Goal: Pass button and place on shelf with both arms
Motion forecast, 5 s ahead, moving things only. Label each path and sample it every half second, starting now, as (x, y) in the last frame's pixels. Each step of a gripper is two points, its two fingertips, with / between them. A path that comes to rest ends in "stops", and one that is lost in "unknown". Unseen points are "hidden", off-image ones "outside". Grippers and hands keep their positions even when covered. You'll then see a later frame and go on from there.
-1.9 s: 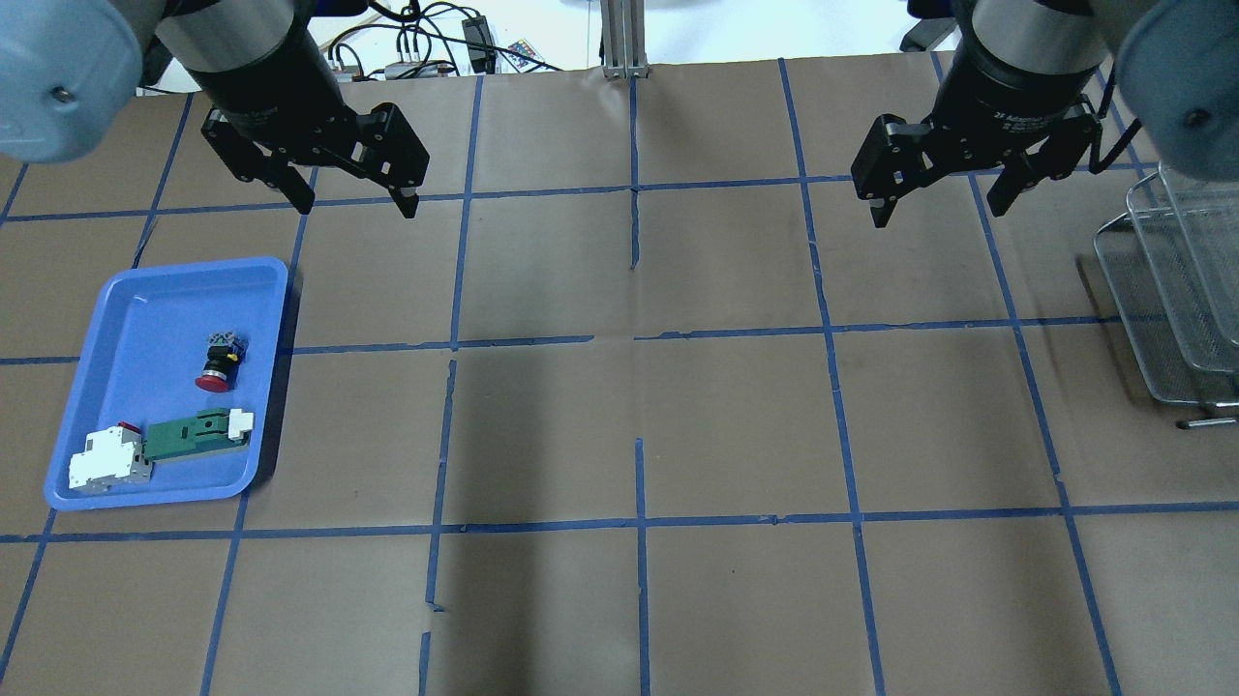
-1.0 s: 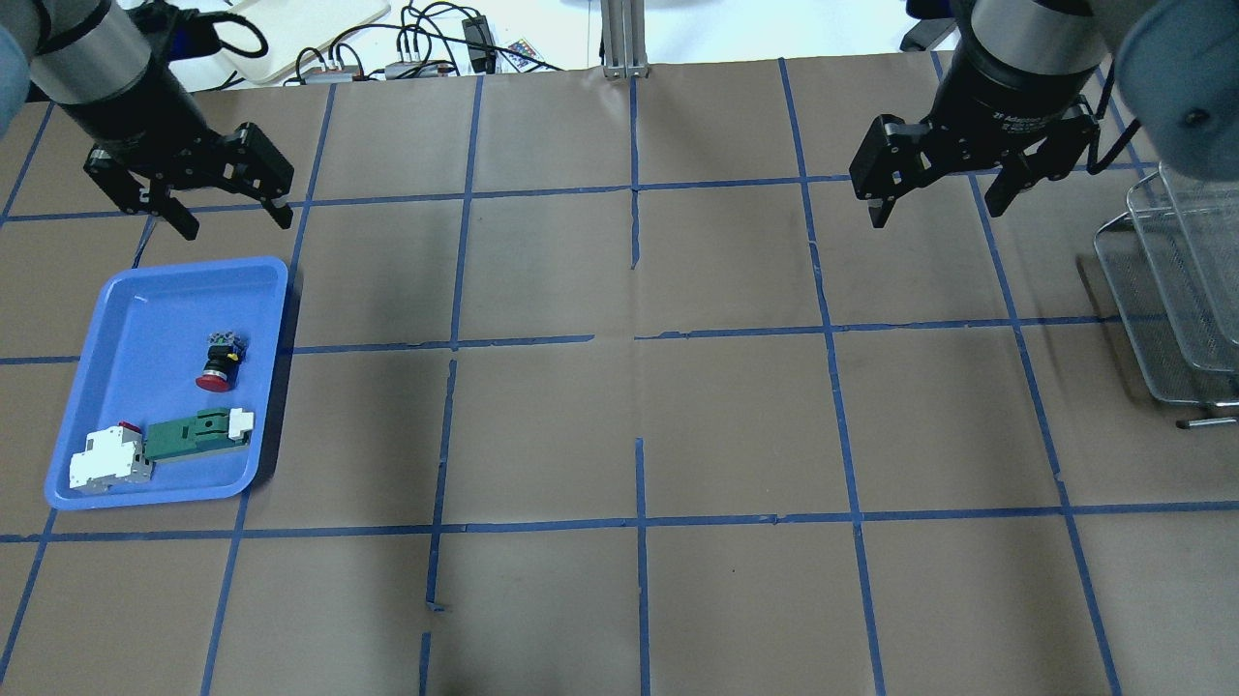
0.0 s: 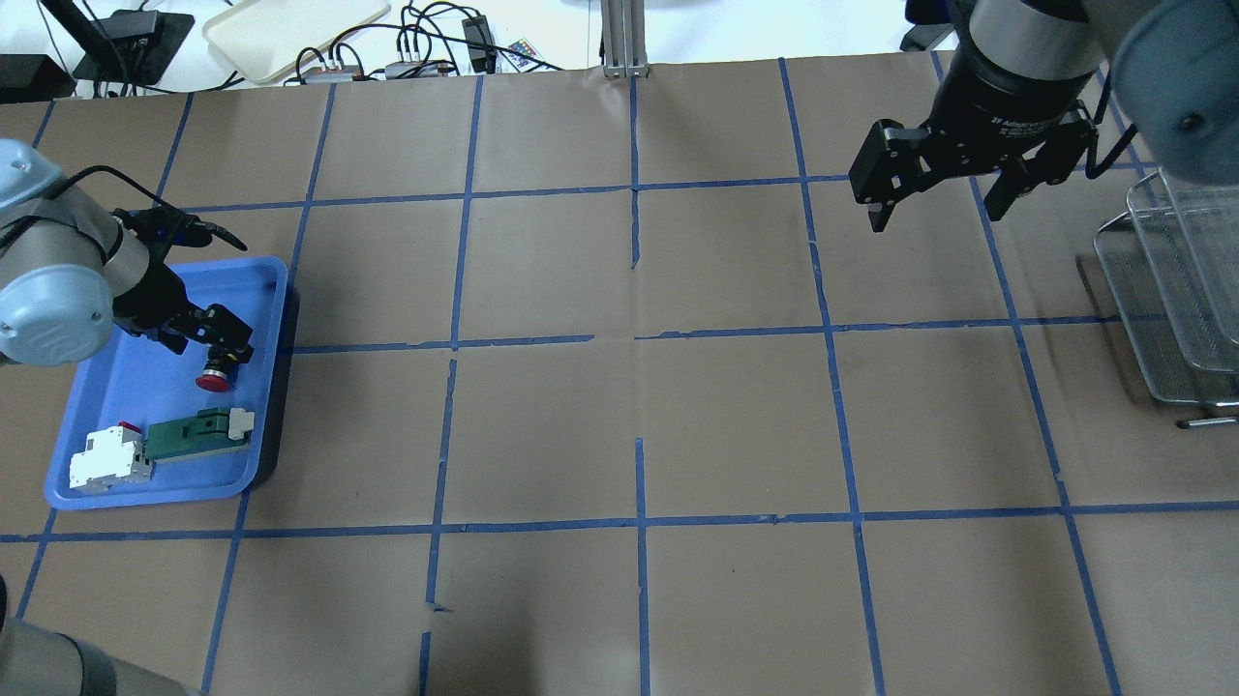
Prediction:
red push button with black body: (221, 360) (221, 360) (225, 354) (230, 291) (354, 240) (523, 195) (658, 188) (726, 175) (790, 178) (823, 164) (829, 161)
robot's left gripper: (188, 349)/(249, 357) (202, 375)/(257, 382) (217, 377)/(242, 381) (213, 315)/(233, 327) (332, 254)/(342, 276) (514, 208)/(519, 234) (647, 199)/(650, 229) (714, 183)/(719, 216) (768, 190)/(774, 226) (800, 177)/(806, 215) (813, 168)/(820, 207)
robot's right gripper: (881, 221)/(987, 210) (883, 221)/(990, 210) (882, 221)/(989, 210) (883, 221)/(989, 210) (889, 218)/(994, 205) (946, 204)/(1037, 168) (994, 206)/(1035, 140) (964, 203)/(959, 112) (932, 166)/(913, 75) (890, 179)/(868, 94) (885, 187)/(863, 102)

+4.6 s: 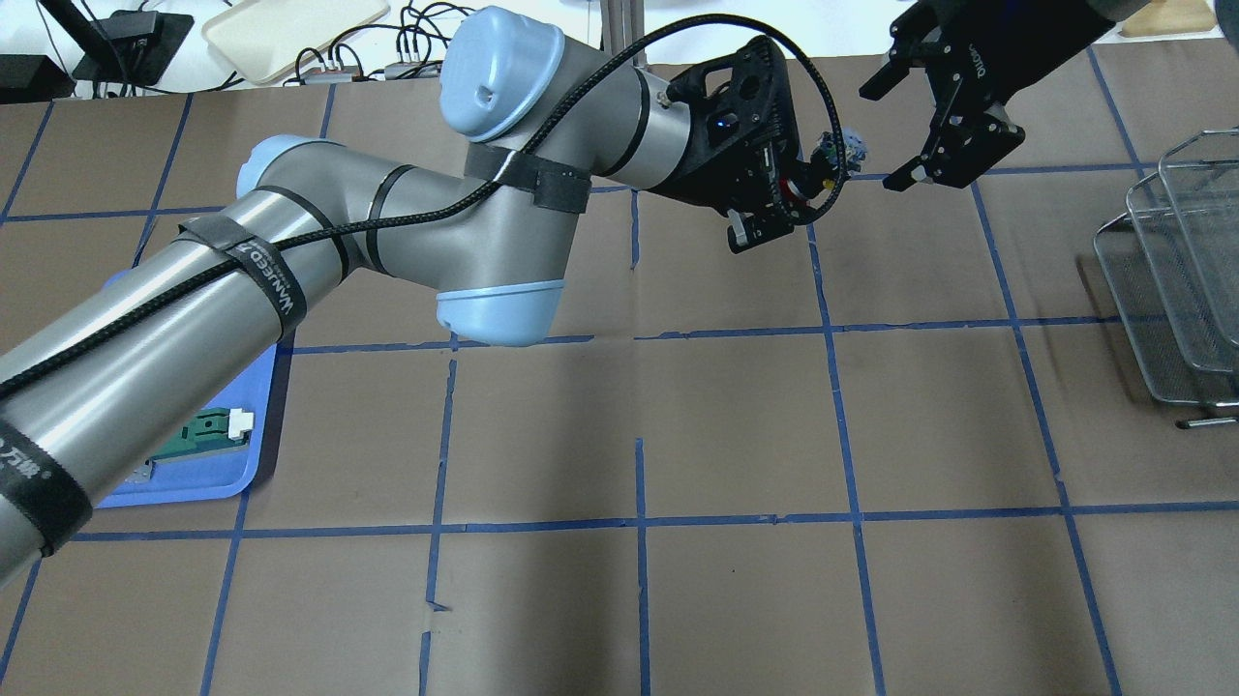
red push button with black body: (827, 162) (829, 161) (832, 160) (834, 158) (834, 157) (834, 159) (835, 163) (875, 167) (1095, 170) (1233, 199) hidden
robot's left gripper: (803, 176)/(809, 214) (814, 167)/(820, 206) (813, 164)/(820, 205) (812, 168)/(818, 208) (811, 169)/(818, 209) (811, 169)/(817, 209) (791, 142)/(805, 219) (733, 134)/(755, 227) (567, 171)/(605, 247) (371, 175)/(423, 237) (297, 181)/(372, 219)
robot's right gripper: (889, 181)/(866, 97) (885, 187)/(863, 103) (883, 187)/(860, 98) (877, 192)/(854, 102) (873, 193)/(851, 106) (855, 174)/(845, 131) (855, 171)/(845, 131) (891, 172)/(883, 135) (1124, 169)/(1124, 138) outside outside

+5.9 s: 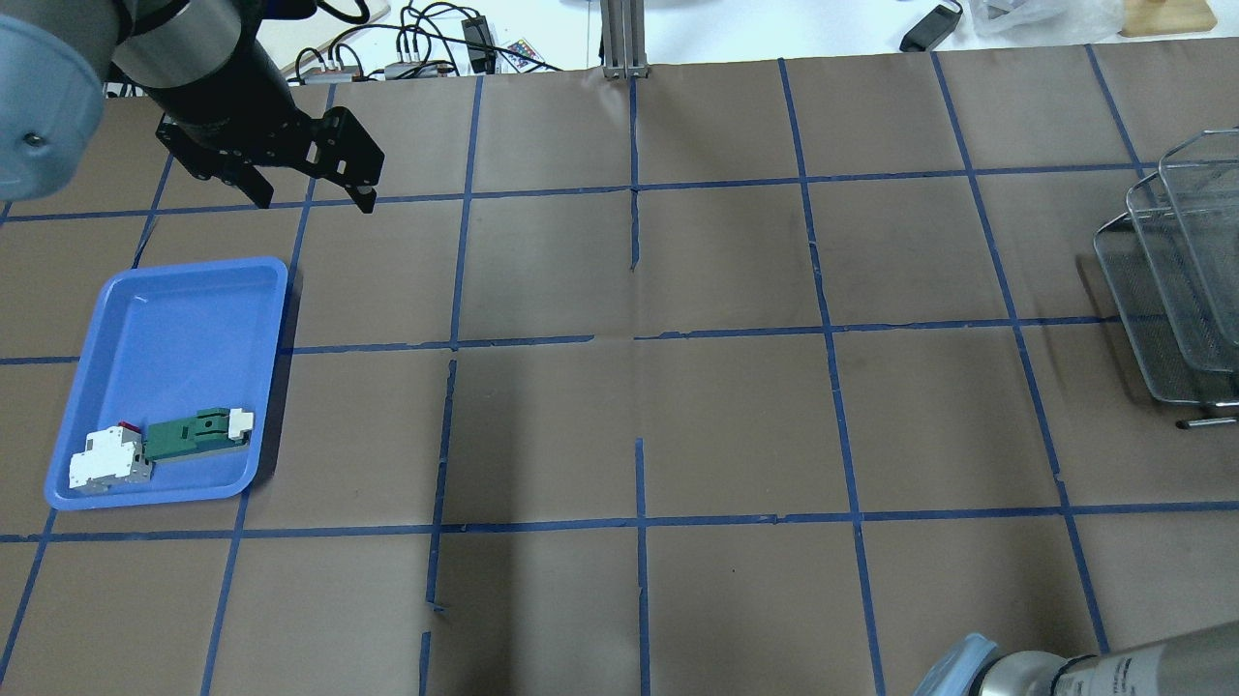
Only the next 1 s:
robot's right gripper: outside (1205, 179)/outside (976, 196)/(1069, 153)

